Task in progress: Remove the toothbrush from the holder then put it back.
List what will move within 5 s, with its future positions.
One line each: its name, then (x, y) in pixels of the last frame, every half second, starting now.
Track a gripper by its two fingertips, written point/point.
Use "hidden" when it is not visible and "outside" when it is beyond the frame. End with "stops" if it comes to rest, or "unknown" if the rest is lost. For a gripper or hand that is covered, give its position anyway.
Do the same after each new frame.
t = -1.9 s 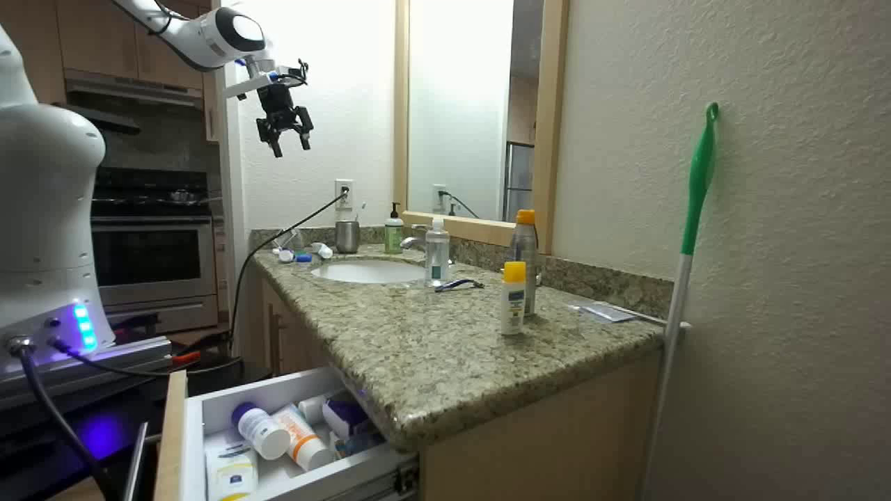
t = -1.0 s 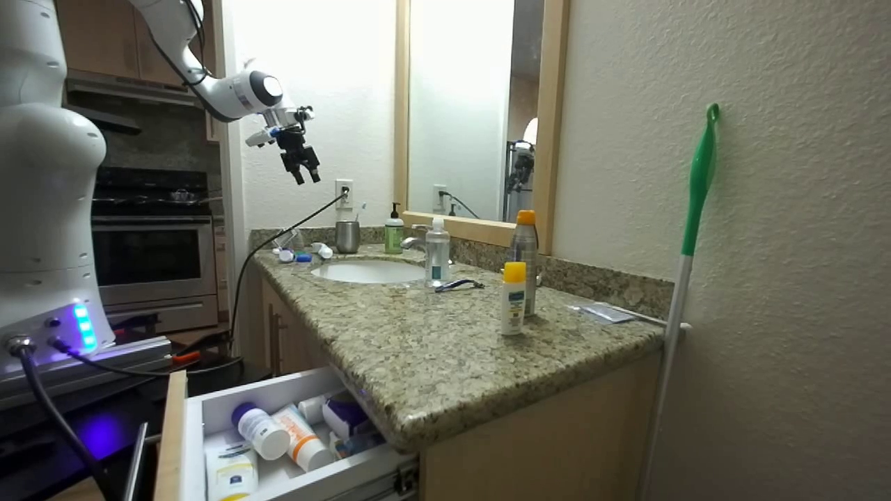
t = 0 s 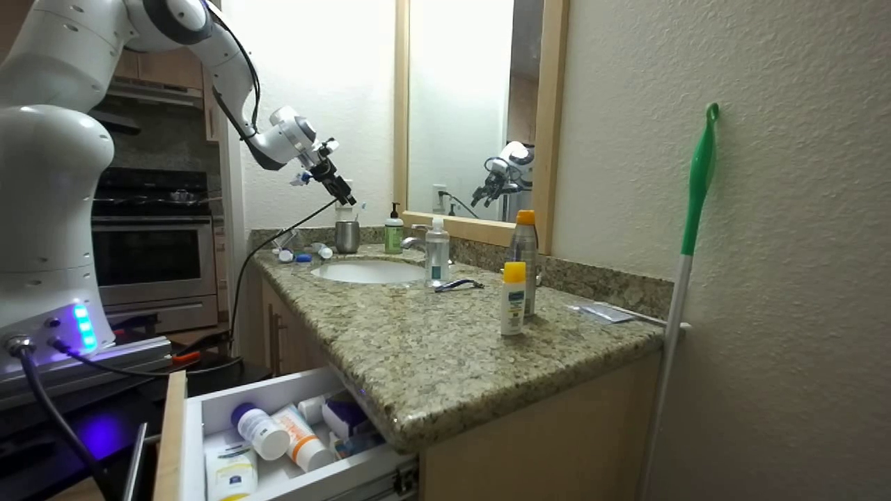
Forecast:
blue toothbrush: (354, 225) (354, 225) (354, 225) (354, 225) (354, 225) (354, 225) (351, 219) (328, 171) (305, 124) (285, 83) (283, 77)
gripper: (353, 203)/(344, 203) (356, 203)/(347, 203) (360, 209)/(352, 208) (366, 213)/(359, 212) (371, 218)/(365, 217) (370, 213)/(368, 212) (369, 211)/(369, 211) (368, 173)/(367, 172) (349, 127)/(348, 129) (321, 85)/(320, 85) (323, 89)/(324, 89)

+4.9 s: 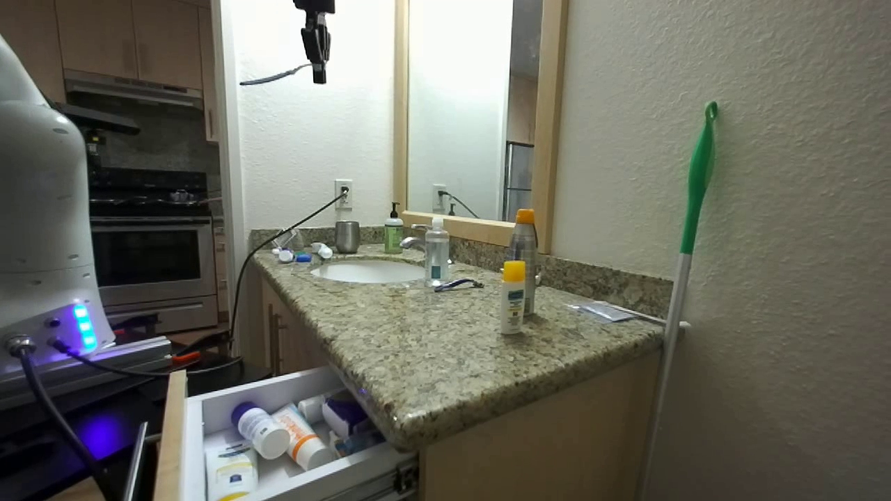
blue toothbrush: (281, 75) (297, 91) (357, 170) (358, 262) (364, 275) (370, 287) (374, 298) stops
gripper: (322, 85)/(323, 85) (334, 97)/(335, 96) (390, 170)/(393, 169) (377, 278)/(381, 277) (387, 299)/(401, 299) (403, 244)/(437, 239) (395, 201)/(432, 192) (386, 221)/(415, 215) (374, 253)/(397, 250) (376, 253)/(402, 253) (362, 272)/(393, 267)

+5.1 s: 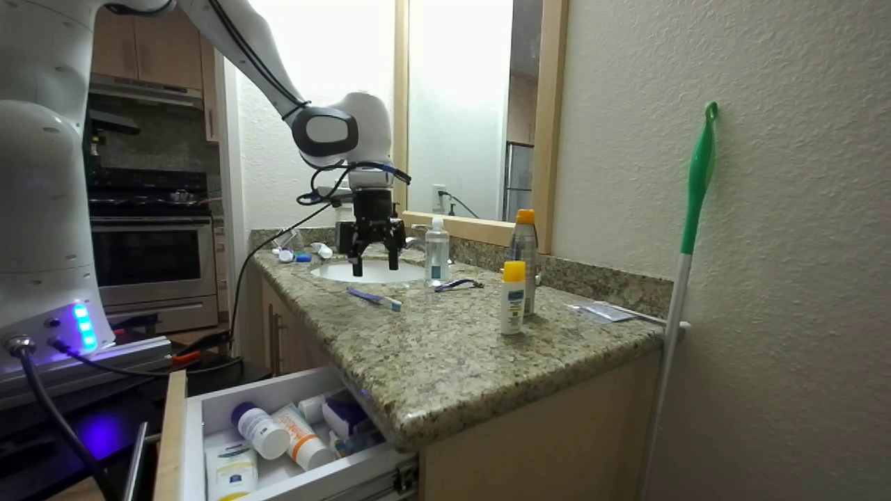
blue toothbrush: (374, 298) (374, 298) (374, 298) (376, 298) (386, 290) (408, 261) (420, 214) (430, 169) (404, 154) (379, 140) (364, 128)
gripper: (360, 276)/(392, 270) (354, 287)/(389, 280) (359, 306)/(395, 301) (372, 305)/(395, 301) (386, 301)/(390, 301) (417, 256)/(419, 255) (442, 178)/(443, 178) (440, 165)/(441, 165) (415, 135)/(414, 135) (381, 132)/(380, 132) (370, 122)/(369, 121)

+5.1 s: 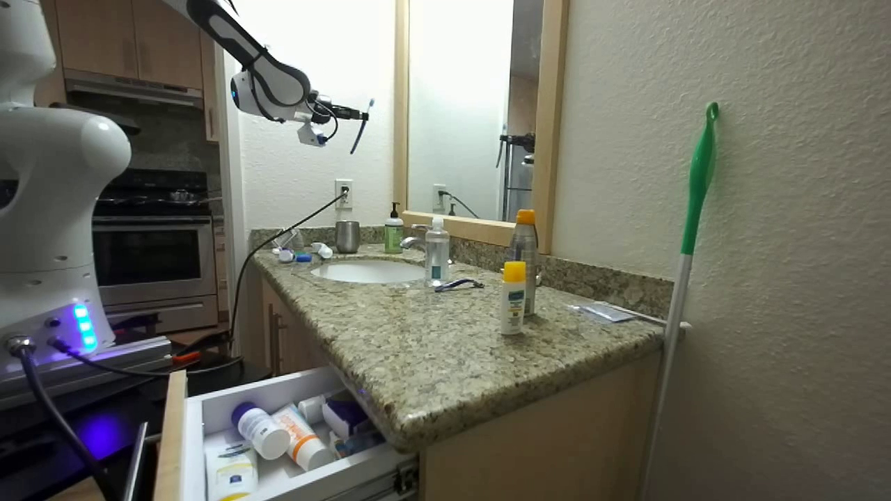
blue toothbrush: (362, 127) (348, 139) (355, 156) (346, 173) (341, 178) (338, 180) (338, 181) (339, 182) (343, 186) stops
gripper: (365, 119)/(364, 119) (342, 125)/(340, 125) (359, 150)/(358, 150) (349, 167)/(348, 168) (343, 170)/(342, 170) (334, 169)/(333, 169) (336, 173)/(335, 173) (340, 173)/(339, 173) (343, 177)/(342, 177) (346, 181)/(345, 181) (347, 182)/(346, 182)

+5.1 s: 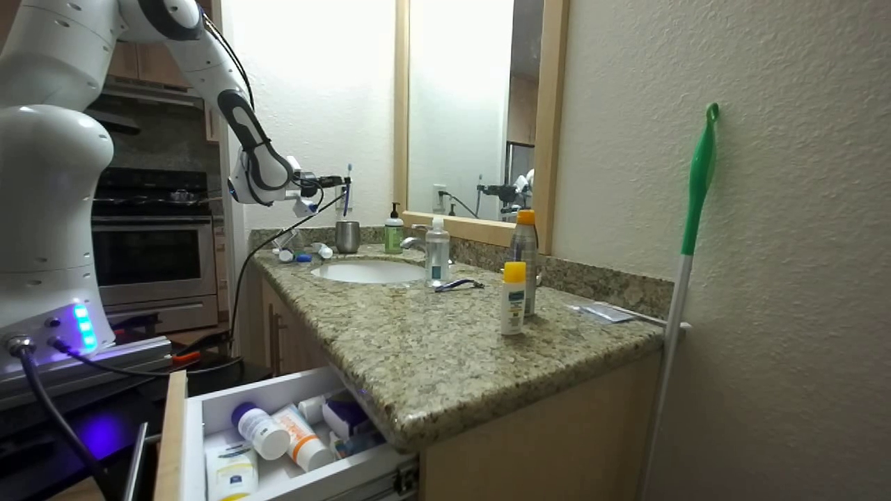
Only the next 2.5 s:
blue toothbrush: (347, 191) (347, 201) (348, 202) (350, 208) (352, 216) (354, 224)
gripper: (347, 182)/(346, 182) (348, 193)/(347, 194) (348, 194)/(347, 194) (348, 192)/(347, 192) (352, 200)/(346, 203) (350, 202)/(337, 201)

